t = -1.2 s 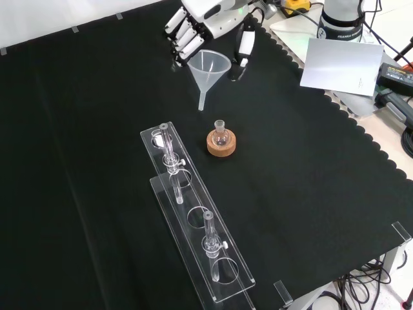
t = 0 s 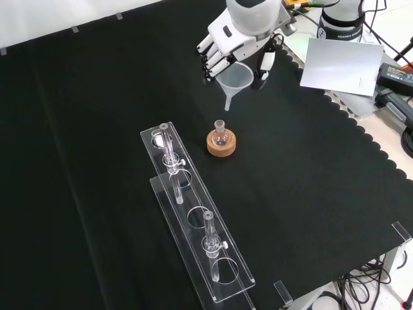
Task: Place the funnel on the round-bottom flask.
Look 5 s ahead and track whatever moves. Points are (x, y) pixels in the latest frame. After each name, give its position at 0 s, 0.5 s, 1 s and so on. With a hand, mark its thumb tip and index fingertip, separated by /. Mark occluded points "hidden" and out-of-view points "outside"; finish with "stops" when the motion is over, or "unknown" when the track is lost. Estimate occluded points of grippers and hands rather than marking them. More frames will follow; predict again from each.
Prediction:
translucent plastic funnel: (234, 80) (232, 86) (226, 93) (222, 98) (220, 101) (219, 104) (220, 108) stops
white five-fingered robot hand: (256, 87)/(212, 79) (254, 92)/(211, 86) (248, 98)/(204, 93) (244, 103)/(200, 99) (242, 105)/(198, 102) (241, 107)/(197, 105) (241, 111)/(199, 109) (241, 112)/(199, 111) (242, 112)/(199, 112) (242, 110)/(200, 112) (245, 108)/(194, 107)

